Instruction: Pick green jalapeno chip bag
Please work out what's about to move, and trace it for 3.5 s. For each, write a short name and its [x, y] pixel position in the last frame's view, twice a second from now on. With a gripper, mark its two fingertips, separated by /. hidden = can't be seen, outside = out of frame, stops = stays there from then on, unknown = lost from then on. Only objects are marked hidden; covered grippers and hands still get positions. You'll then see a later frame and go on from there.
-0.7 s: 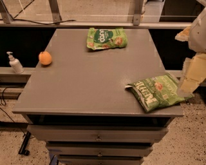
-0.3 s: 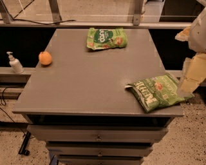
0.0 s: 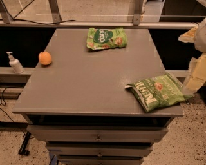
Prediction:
green Kettle jalapeno chip bag: [158, 92] [158, 92] [158, 92] [158, 92] [157, 90] [155, 86] [154, 83] [154, 75]
robot gripper with yellow fingers: [179, 39]/[185, 93] [178, 44]/[185, 93] [174, 51]/[181, 96] [169, 58]/[175, 102] [167, 64]/[171, 97] [167, 70]/[169, 88] [166, 75]/[166, 79] [166, 66]/[166, 70]

